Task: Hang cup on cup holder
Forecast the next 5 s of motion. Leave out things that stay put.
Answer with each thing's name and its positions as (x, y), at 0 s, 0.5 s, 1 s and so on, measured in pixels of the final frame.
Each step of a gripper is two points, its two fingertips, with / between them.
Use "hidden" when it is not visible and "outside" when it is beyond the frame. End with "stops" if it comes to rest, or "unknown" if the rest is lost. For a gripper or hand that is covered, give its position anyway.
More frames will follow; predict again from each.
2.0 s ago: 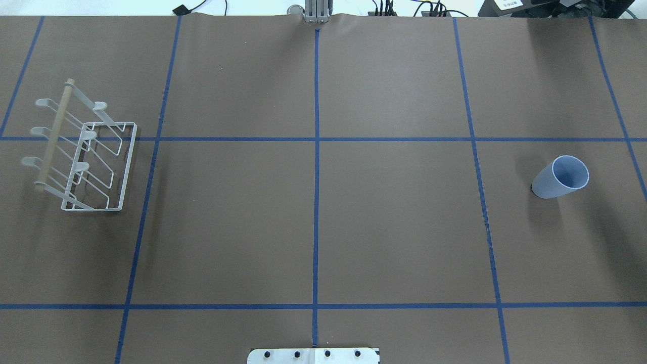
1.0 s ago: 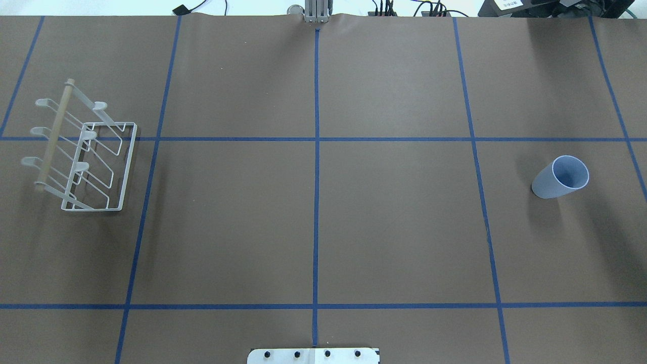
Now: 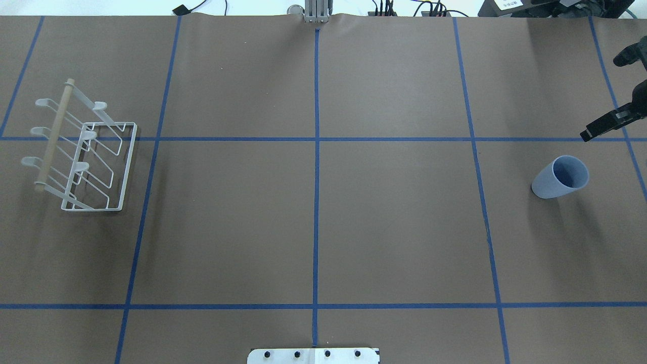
light blue cup: (560, 177) (560, 177) (560, 177) (560, 177) (560, 178) (544, 169) (497, 145) (439, 137) (397, 139) (372, 145) (369, 155)
robot's left gripper: outside outside outside outside outside outside outside outside outside/(1, 75) (25, 89)/(39, 78) (68, 106)/(70, 84)
robot's right gripper: (581, 138)/(612, 125) (562, 158)/(590, 145) (555, 173)/(581, 160) (555, 179)/(579, 166) (566, 180)/(576, 174) (565, 171)/(566, 171) (511, 143)/(513, 143) (457, 139)/(458, 138) (413, 146)/(414, 146) (391, 153)/(392, 154) (389, 163)/(389, 163)

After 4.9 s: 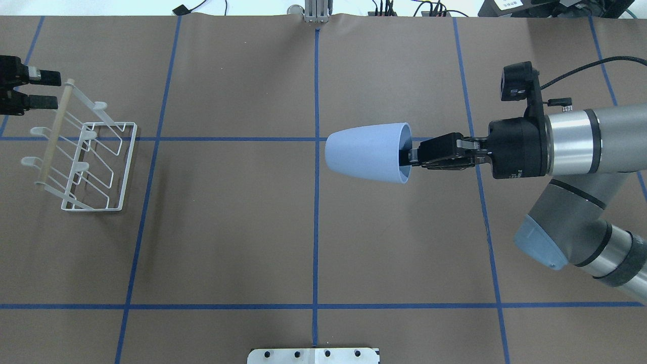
light blue cup: (370, 153) (362, 166) (353, 179) (353, 183) (350, 188) stops
robot's left gripper: (60, 102)/(64, 81) (121, 124)/(122, 98) (192, 130)/(193, 96) (249, 144)/(245, 106) (286, 156)/(277, 114) (301, 174)/(293, 132) (311, 187)/(304, 146) (319, 197)/(313, 156) (323, 201)/(318, 164) (324, 199)/(320, 166) (325, 203)/(321, 173)
robot's right gripper: (389, 161)/(389, 161) (383, 180)/(383, 181) (372, 191)/(372, 191) (370, 187)/(370, 188) (366, 193)/(366, 193) (364, 196)/(364, 196) (363, 198)/(363, 198) (363, 199)/(363, 199) (363, 199)/(363, 199) (363, 198)/(363, 198) (363, 193)/(362, 195)

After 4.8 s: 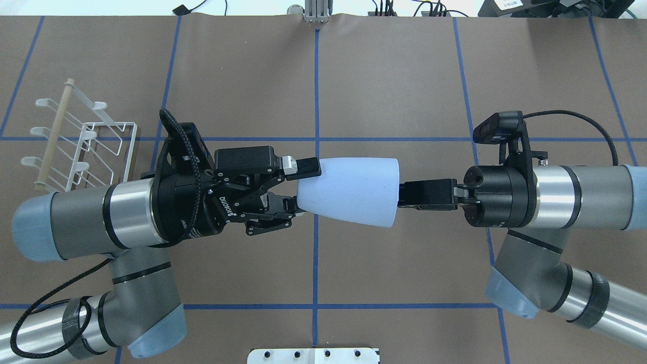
light blue cup: (350, 190) (347, 190) (345, 190) (330, 176) (297, 141) (232, 129) (157, 121) (101, 104) (80, 85) (78, 75) (82, 80)
robot's left gripper: (325, 199)/(321, 169) (324, 205)/(321, 176) (322, 207)/(319, 179) (312, 177)/(313, 148) (272, 132)/(289, 104) (200, 130)/(231, 114) (122, 110)/(161, 105) (63, 87)/(104, 89) (50, 65)/(88, 69) (52, 57)/(88, 61) (61, 59)/(94, 62)
robot's right gripper: (363, 196)/(363, 196) (368, 191)/(366, 195) (394, 165)/(391, 173) (445, 97)/(449, 109) (483, 55)/(503, 66) (528, 41)/(558, 45) (582, 59)/(619, 46) (620, 88)/outside (631, 101)/outside (629, 105)/outside (626, 107)/outside

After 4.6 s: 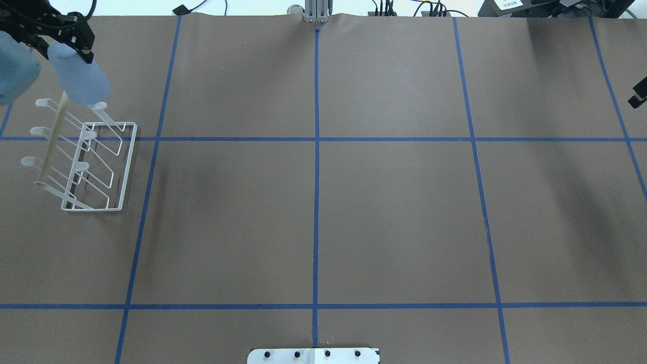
light blue cup: (79, 74) (83, 82) (88, 90) (94, 99) (113, 116) (117, 119) stops
robot's left gripper: (55, 57)/(90, 61) (63, 60)/(96, 63) (66, 67)/(98, 70) (71, 83)/(102, 86) (65, 88)/(106, 93) (40, 78)/(83, 82) outside outside outside outside outside
robot's right gripper: (628, 106)/outside (625, 107)/outside (625, 107)/outside (625, 107)/outside (625, 105)/outside (637, 102)/outside outside outside outside outside outside

